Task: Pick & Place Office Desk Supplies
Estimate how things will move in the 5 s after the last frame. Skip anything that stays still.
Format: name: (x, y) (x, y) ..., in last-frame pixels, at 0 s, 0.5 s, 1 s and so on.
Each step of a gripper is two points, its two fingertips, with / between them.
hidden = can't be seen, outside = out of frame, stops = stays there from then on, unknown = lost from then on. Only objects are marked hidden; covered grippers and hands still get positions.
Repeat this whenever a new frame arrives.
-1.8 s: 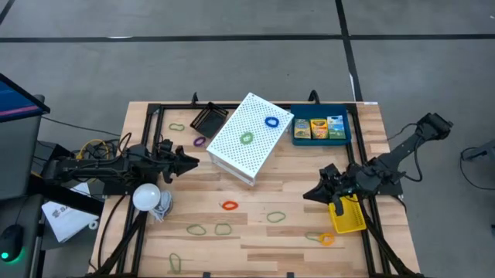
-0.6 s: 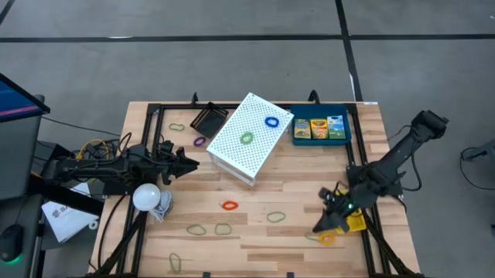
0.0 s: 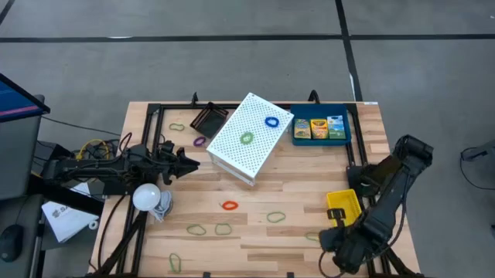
robot's right gripper: (330, 242)/(330, 242) (327, 245)/(327, 243) (324, 243)/(324, 231) (324, 245)/(324, 234) (324, 238)/(324, 230) (324, 239)/(324, 233) (326, 238)/(326, 237) (317, 238)/(317, 238) (311, 228)/(311, 228) (303, 194)/(303, 194) (325, 189)/(325, 189)

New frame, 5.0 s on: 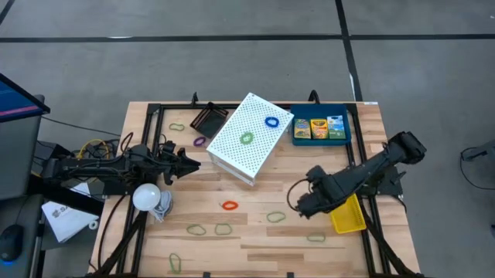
robot's left gripper: (201, 165)/(199, 168) (201, 165)/(199, 168) (201, 163)/(200, 167) (201, 162)/(200, 165) (201, 162)/(200, 165) (201, 166)/(199, 169) (206, 158)/(205, 163) (222, 142)/(221, 148) (223, 198)/(221, 204) (222, 208)/(219, 215) (221, 203)/(218, 210)
robot's right gripper: (325, 189)/(325, 189) (354, 208)/(354, 208) (352, 210)/(354, 210) (348, 211)/(356, 208) (326, 205)/(332, 203) (303, 200)/(308, 196) stops

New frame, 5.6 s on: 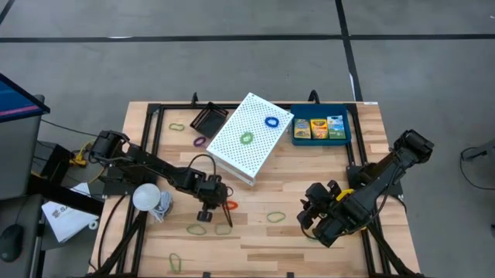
red-orange hair tie: (230, 205) (234, 202) (245, 190) (261, 163) (259, 158) (259, 157) (259, 157) (259, 157) (259, 156) (266, 157) hidden
robot's left gripper: (220, 205)/(219, 206) (226, 205)/(226, 205) (234, 191)/(234, 191) (252, 170)/(252, 170) (253, 165)/(253, 165) (253, 165)/(253, 165) (253, 165)/(253, 165) (253, 165)/(253, 165) (253, 165)/(252, 169) (241, 169)/(239, 177) (223, 153)/(223, 161)
robot's right gripper: (301, 200)/(305, 195) (300, 200)/(305, 196) (290, 187)/(294, 181) (282, 161)/(288, 149) (265, 160)/(269, 145) (260, 164)/(261, 149) (259, 161)/(259, 151) (259, 157)/(259, 155) (260, 157)/(260, 155) (265, 156)/(265, 154) (297, 165)/(297, 164)

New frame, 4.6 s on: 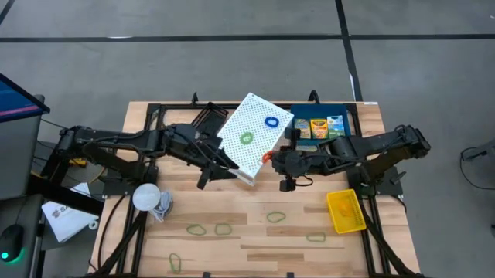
red-orange hair tie: (268, 157) hidden hidden hidden hidden (344, 213) stops
robot's left gripper: (238, 168)/(236, 176) (221, 149)/(221, 158) (218, 145)/(218, 154) (218, 145)/(218, 153) (218, 144)/(219, 152) (218, 143)/(219, 152) (223, 122)/(224, 131) (204, 74)/(210, 78) (181, 120)/(187, 124) (188, 144)/(193, 142) (194, 147)/(197, 141)
robot's right gripper: (270, 156)/(270, 155) (303, 167)/(304, 166) (329, 195)/(330, 194) (344, 211)/(344, 210) (349, 212)/(350, 211) (350, 209)/(353, 205) (348, 209)/(352, 204) (347, 208)/(351, 204) stops

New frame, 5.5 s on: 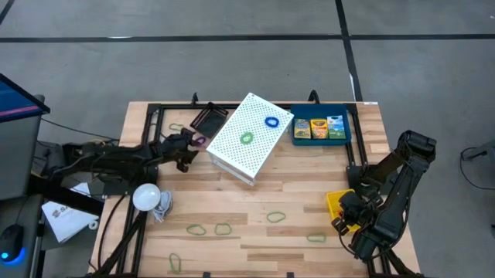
purple hair tie: (200, 141) (200, 141) (200, 141) (200, 141) (200, 141) (201, 137) (201, 128) (205, 117) (212, 104) (242, 114) (263, 126)
robot's left gripper: (199, 150)/(200, 143) (202, 148)/(203, 142) (203, 147)/(203, 143) (202, 145)/(202, 144) (204, 144)/(204, 144) (206, 141)/(206, 141) (203, 131)/(203, 131) (203, 116)/(203, 116) (213, 111)/(213, 111) (241, 125)/(241, 125) (265, 138)/(265, 138)
robot's right gripper: (344, 207)/(348, 203) (342, 205)/(346, 201) (342, 205)/(346, 201) (342, 204)/(347, 200) (342, 204)/(347, 200) (342, 205)/(346, 201) (341, 205)/(346, 201) (334, 200)/(339, 196) (314, 186)/(319, 183) (298, 156)/(303, 152) (289, 140)/(293, 137)

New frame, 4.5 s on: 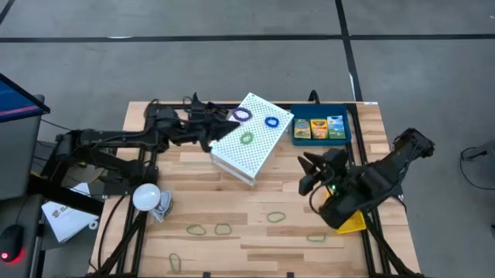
purple hair tie: (242, 114) (263, 126) (269, 131) (268, 131) (268, 131) (268, 130) (267, 130) (266, 130) (266, 132) (269, 135) (276, 138)
robot's left gripper: (241, 125)/(241, 125) (265, 138)/(265, 138) (267, 140)/(267, 140) (266, 139)/(266, 139) (266, 139)/(266, 139) (265, 138)/(265, 138) (265, 138)/(265, 138) (265, 138)/(265, 138) (265, 137)/(265, 138) (266, 153)/(263, 158) (252, 131)/(252, 139)
robot's right gripper: (298, 156)/(303, 152) (289, 140)/(293, 137) (271, 145)/(274, 142) (273, 163)/(277, 151) (286, 156)/(291, 142) (275, 142)/(282, 129) (269, 142)/(275, 129) (271, 137)/(273, 131) (271, 134)/(271, 133) (273, 129)/(273, 129) (281, 130)/(281, 130)

